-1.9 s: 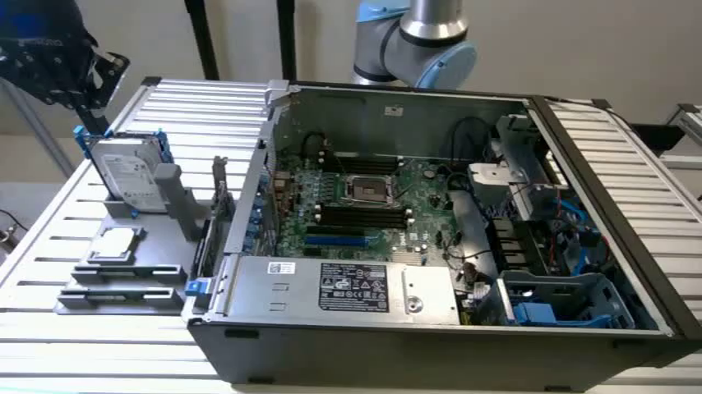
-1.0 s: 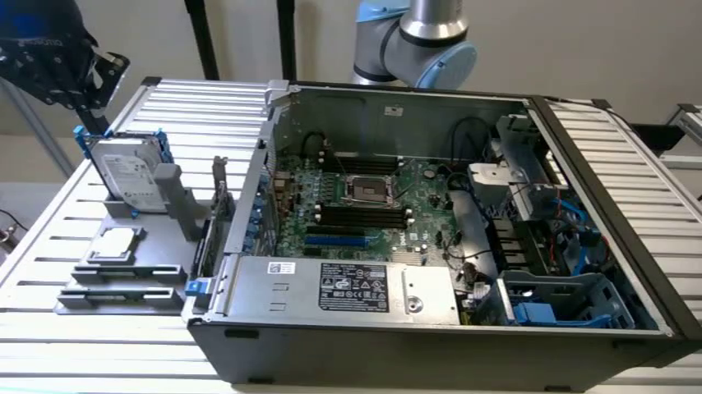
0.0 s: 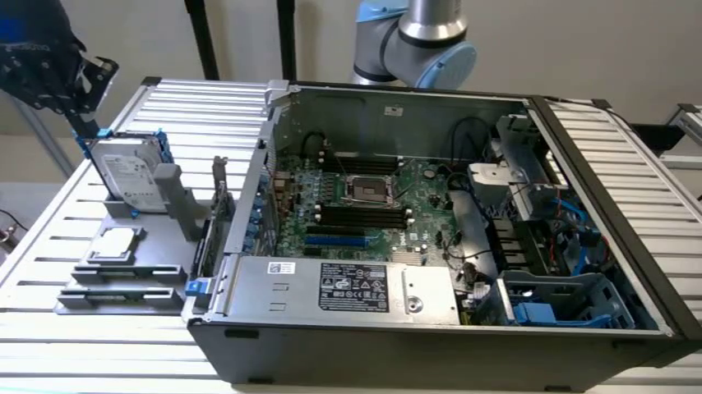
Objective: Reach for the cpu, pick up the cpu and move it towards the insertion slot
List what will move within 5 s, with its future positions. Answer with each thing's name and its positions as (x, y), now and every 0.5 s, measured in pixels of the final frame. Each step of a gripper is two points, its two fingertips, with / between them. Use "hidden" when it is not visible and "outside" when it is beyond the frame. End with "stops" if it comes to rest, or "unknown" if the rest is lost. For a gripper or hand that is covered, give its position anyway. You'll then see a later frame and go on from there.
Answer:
gripper: (92, 132)/(92, 132) (83, 139)/(82, 139) (71, 146)/(70, 146) (62, 150)/(61, 150) (63, 150)/(60, 150) (73, 150)/(49, 149) (85, 152)/(39, 149) (91, 156)/(41, 154) (96, 162)/(47, 160) (100, 169)/(51, 167) (101, 177)/(52, 175)

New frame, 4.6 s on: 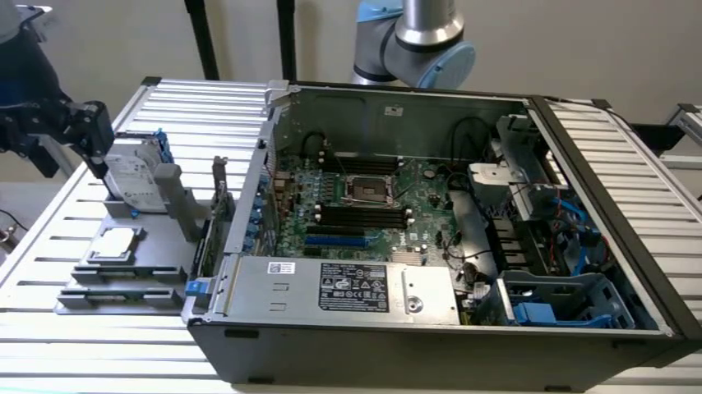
gripper: (100, 170)/(51, 168) (101, 179)/(53, 178) (102, 188)/(53, 187) (104, 194)/(56, 194) (107, 198)/(59, 198) (110, 203)/(62, 203) (112, 207)/(66, 207) (115, 211)/(69, 212) (118, 215)/(73, 216) (121, 219)/(76, 220) (123, 222)/(79, 223)

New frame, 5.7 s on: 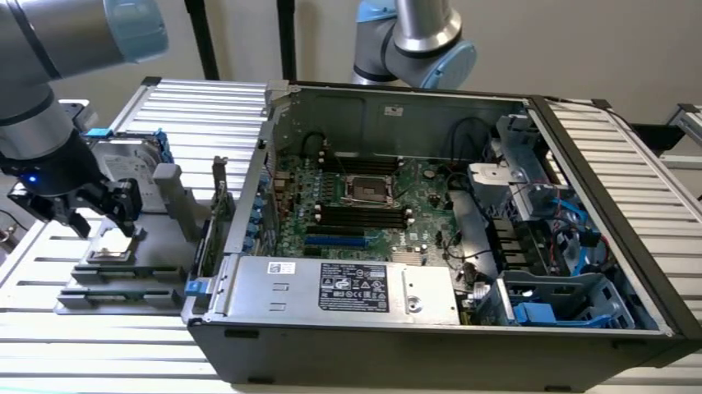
gripper: (126, 227)/(83, 228) (128, 230)/(86, 231) (131, 233)/(89, 234) (132, 235)/(91, 236) (132, 236)/(91, 237) (132, 236)/(91, 237) stops

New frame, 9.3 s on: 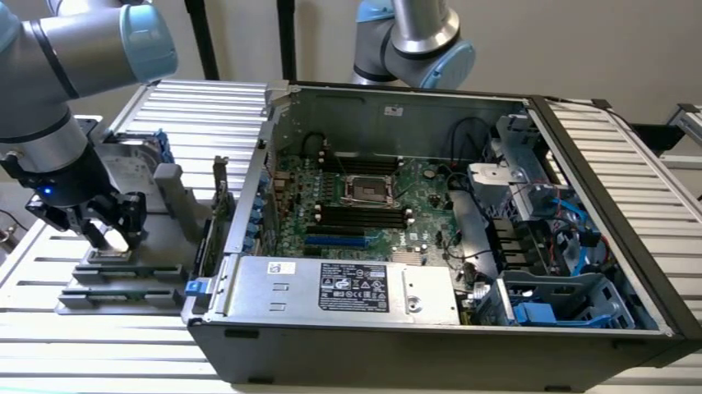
silver square CPU: (114, 242) (114, 242) (114, 242) (114, 241) (113, 239) (109, 233) (104, 224) (98, 214) (91, 204) (85, 193) (87, 182)
gripper: (129, 237)/(96, 237) (129, 237)/(96, 237) (129, 237)/(96, 237) (129, 237)/(96, 237) (128, 236)/(95, 236) (125, 232)/(92, 232) (121, 225)/(86, 225) (115, 216)/(79, 216) (109, 206)/(72, 206) (104, 196)/(65, 195) (103, 184)/(63, 184)

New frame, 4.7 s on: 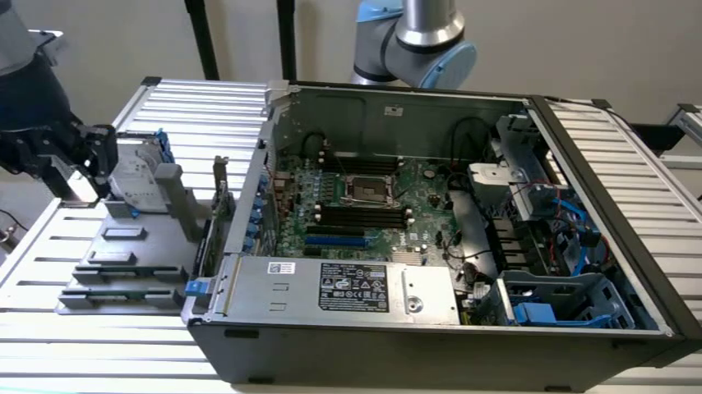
silver square CPU: (82, 189) (90, 176) (98, 163) (107, 150) (115, 137) (133, 134) (154, 133) (174, 132) (195, 132) (217, 132) (238, 132)
gripper: (103, 191)/(64, 190) (105, 180)/(65, 179) (116, 167)/(75, 166) (129, 154)/(86, 152) (144, 141)/(100, 138) (162, 134)/(118, 132) (184, 135)/(140, 133) (205, 136)/(162, 134) (227, 137)/(184, 135) (247, 138)/(206, 136) (268, 139)/(227, 137)

